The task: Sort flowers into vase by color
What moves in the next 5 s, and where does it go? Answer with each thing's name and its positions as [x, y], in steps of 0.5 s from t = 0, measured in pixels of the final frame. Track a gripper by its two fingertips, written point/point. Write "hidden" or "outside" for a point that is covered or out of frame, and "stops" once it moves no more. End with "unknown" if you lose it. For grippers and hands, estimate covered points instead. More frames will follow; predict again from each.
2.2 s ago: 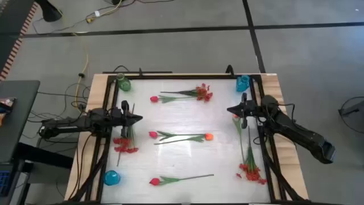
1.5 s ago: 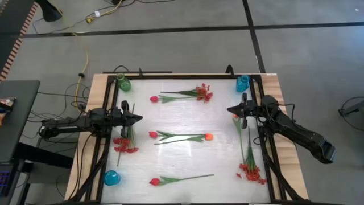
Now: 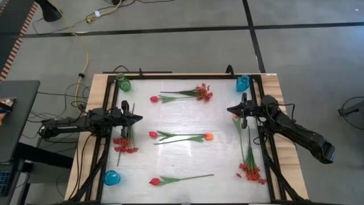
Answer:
orange tulip: [239, 134] [239, 134] [239, 134] [239, 134] [239, 134] [239, 134] [239, 134] [239, 134] [239, 134] [239, 134] [222, 126]
robot's left gripper: [143, 118]/[143, 118] [143, 118]/[143, 118] [142, 118]/[142, 118] [137, 101]/[137, 101] [146, 94]/[146, 94] [158, 97]/[158, 98] [167, 103]/[168, 109] [168, 99]/[170, 105] stops
robot's right gripper: [227, 110]/[227, 109] [227, 110]/[227, 109] [228, 106]/[228, 105] [230, 98]/[230, 97] [224, 102]/[224, 102] [232, 123]/[233, 122] [236, 133]/[243, 131] [236, 135]/[244, 133] [236, 136]/[242, 134] [239, 135]/[239, 135] [220, 122]/[220, 122]

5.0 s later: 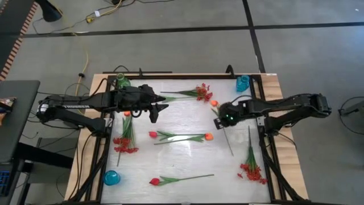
orange tulip: [222, 126] [213, 95] [234, 64] [247, 48] [248, 50] [248, 51] [246, 57] [244, 64] [244, 68] stops
robot's left gripper: [166, 99]/[168, 105] [165, 100]/[167, 106] [163, 98]/[166, 103] [161, 95]/[166, 99] [161, 94]/[165, 98] [161, 94]/[165, 98] [161, 94]/[165, 98] [161, 94]/[165, 98] [161, 94]/[165, 98] [162, 96]/[166, 101] [153, 100]/[157, 105]
robot's right gripper: [220, 122]/[220, 122] [213, 94]/[213, 94] [235, 64]/[235, 64] [246, 50]/[247, 50] [247, 53]/[247, 52] [247, 53]/[248, 52] [246, 57]/[247, 57] [243, 64]/[244, 63] [242, 69]/[248, 68] [244, 80]/[252, 77] [226, 94]/[232, 89]

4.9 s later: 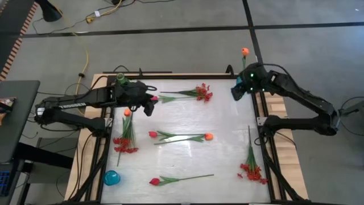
orange tulip: [187, 139] [187, 139] [187, 139] [187, 139] [187, 139] [190, 138] [178, 110] [169, 87] [165, 73] [173, 78] [181, 84]
robot's left gripper: [153, 98]/[157, 102] [161, 113]/[163, 119] [177, 131]/[177, 138] [182, 139]/[183, 144] [182, 139]/[182, 142] [184, 137]/[184, 137] [167, 108]/[167, 108] [165, 93]/[165, 93] [166, 85]/[166, 85] [177, 92]/[177, 92] [180, 95]/[180, 95]
robot's right gripper: [230, 90]/[236, 86] [215, 109]/[218, 102] [215, 114]/[218, 106] [218, 118]/[219, 110] [218, 119]/[220, 110] [217, 116]/[219, 108] [216, 107]/[220, 100] [198, 104]/[201, 96] [176, 104]/[177, 96] [174, 105]/[175, 96] [174, 107]/[175, 98]

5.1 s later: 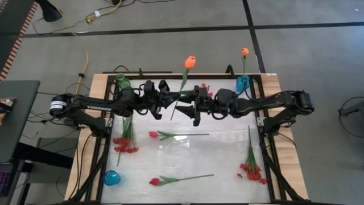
orange tulip: [183, 85] [184, 87] [185, 89] [186, 92] [186, 92] [185, 91] [185, 91] [185, 91] [185, 90] [194, 80] [220, 68]
robot's left gripper: [180, 95]/[180, 95] [182, 96]/[182, 96] [184, 99]/[184, 100] [185, 101]/[184, 104] [185, 103]/[184, 107] [185, 103]/[185, 107] [185, 101]/[185, 103] [188, 101]/[188, 103] [187, 100]/[187, 100] [192, 87]/[192, 87] [225, 78]/[225, 78]
robot's right gripper: [174, 106]/[175, 98] [175, 102]/[175, 101] [178, 106]/[179, 105] [182, 109]/[183, 108] [182, 109]/[182, 108] [182, 107]/[182, 107] [182, 107]/[182, 107] [182, 107]/[183, 107] [182, 108]/[183, 106] [200, 106]/[203, 100] [227, 106]/[232, 100]

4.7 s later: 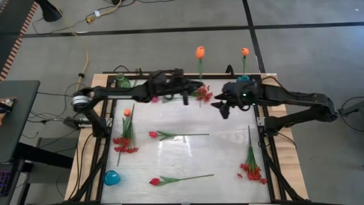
orange tulip: [200, 73] [233, 65] [233, 65] [235, 64] [237, 65] [236, 66] [243, 61] [254, 59] [259, 60] [257, 60] [250, 60]
robot's left gripper: [205, 84]/[205, 84] [237, 74]/[237, 74] [236, 72]/[236, 72] [239, 72]/[239, 72] [239, 76]/[239, 76] [239, 76]/[239, 76] [234, 76]/[234, 79] [224, 82]/[224, 84] stops
robot's right gripper: [212, 104]/[215, 98] [236, 109]/[241, 103] [241, 110]/[246, 105] [243, 89]/[250, 83] [234, 84]/[240, 78] [236, 80]/[237, 78] [241, 75]/[241, 75] [249, 68]/[249, 68] [250, 69]/[250, 69] [250, 67]/[250, 67] [246, 67]/[246, 67]

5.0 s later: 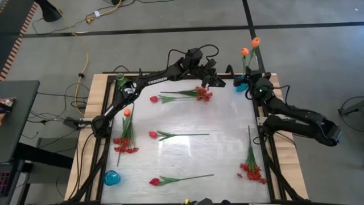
orange tulip: [250, 60] [247, 63] [246, 65] [244, 67] [243, 70] [244, 75] [244, 77] [243, 80] [241, 80] stops
robot's left gripper: [225, 85]/[225, 87] [225, 85]/[225, 87] [225, 85]/[225, 87] [225, 85]/[225, 87] [225, 85]/[225, 87] [225, 85]/[225, 87] [225, 85]/[225, 87] [225, 85]/[224, 87] [222, 89]/[222, 91] [218, 86]/[218, 89] [190, 99]/[191, 104]
robot's right gripper: [246, 67]/[246, 67] [246, 68]/[247, 68] [246, 68]/[247, 68] [244, 69]/[249, 68] [242, 69]/[251, 68] [245, 68]/[253, 68] [243, 73]/[252, 72] [243, 78]/[251, 76] [240, 85]/[247, 83] [241, 84]/[249, 81] [233, 102]/[237, 97]

